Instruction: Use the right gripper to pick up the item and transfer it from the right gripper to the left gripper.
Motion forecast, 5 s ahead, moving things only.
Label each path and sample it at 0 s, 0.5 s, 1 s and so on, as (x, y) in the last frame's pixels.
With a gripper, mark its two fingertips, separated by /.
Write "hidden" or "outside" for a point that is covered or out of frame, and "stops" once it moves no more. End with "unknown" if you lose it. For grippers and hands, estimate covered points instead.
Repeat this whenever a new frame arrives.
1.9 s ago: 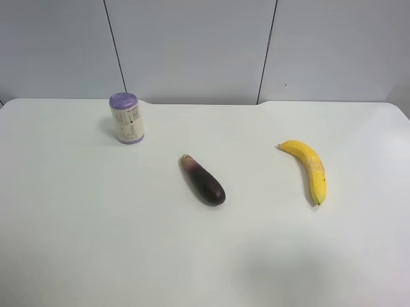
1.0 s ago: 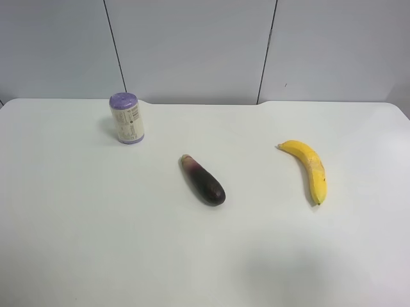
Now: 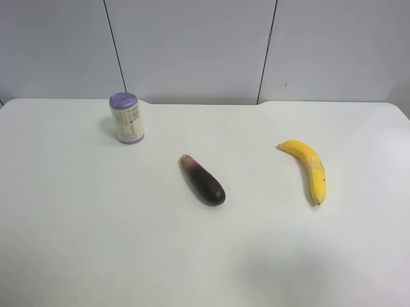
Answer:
yellow banana: (310, 166) (310, 166) (310, 166) (310, 166) (310, 166) (310, 166) (310, 166) (310, 166) (305, 166) (304, 152) (282, 136)
right gripper: outside (395, 168)/(409, 170) (371, 160)/(409, 162) (337, 155)/(394, 157) (314, 166)/(370, 168) (303, 182)/(353, 181) (297, 192)/(343, 189) (302, 198)/(335, 195) (310, 199)/(330, 196) (315, 186)/(332, 183) (301, 174)/(316, 169)

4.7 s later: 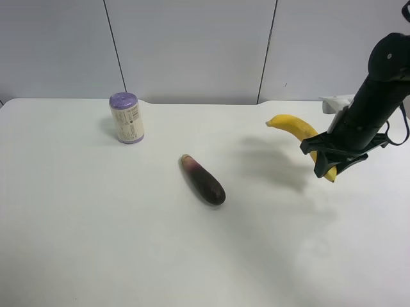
yellow banana: (306, 141) (263, 132) (216, 136) (183, 156) (168, 161) (163, 161) (158, 159) (155, 159) (155, 164) (154, 168) (156, 169)
left gripper: outside outside outside outside outside (61, 189)/(0, 217) (87, 188)/(26, 209) (113, 185)/(58, 200) (120, 178)/(80, 196) (127, 172)/(102, 192) (129, 172)/(106, 192)
right gripper: (318, 177)/(336, 173) (287, 172)/(301, 166) (254, 178)/(265, 168) (230, 198)/(240, 185) (219, 205)/(229, 191) (214, 207)/(224, 193) (208, 207)/(220, 193) (204, 208)/(215, 194) (201, 213)/(212, 198) (198, 218)/(209, 202) (187, 228)/(214, 195)

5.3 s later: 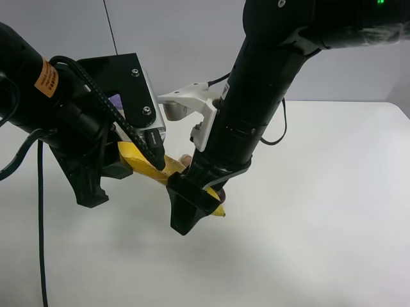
yellow banana: (156, 169) (156, 169) (156, 169) (156, 169) (156, 169) (156, 169) (162, 164) (175, 151) (147, 128) (86, 125) (83, 152)
left gripper: (130, 172)/(106, 192) (130, 172)/(106, 192) (130, 172)/(106, 192) (130, 172)/(106, 192) (130, 172)/(106, 192) (130, 172)/(106, 192) (136, 167)/(113, 187) (147, 156)/(125, 177) (124, 135)/(113, 149) (69, 135)/(64, 146) (68, 161)/(68, 171)
right gripper: (181, 234)/(217, 191) (209, 225)/(242, 182) (267, 249)/(294, 189) (322, 291)/(336, 206) outside (409, 306)/(405, 275) (409, 306)/(404, 275) outside outside outside outside

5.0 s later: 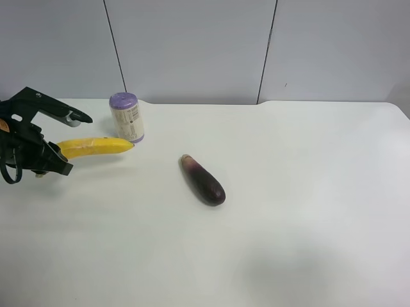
yellow banana: (83, 150) (83, 165) (82, 180) (81, 189) stops
left gripper: (68, 161)/(68, 171) (72, 166)/(73, 179) (77, 172)/(77, 186) (66, 163)/(68, 179) outside outside outside outside outside outside outside

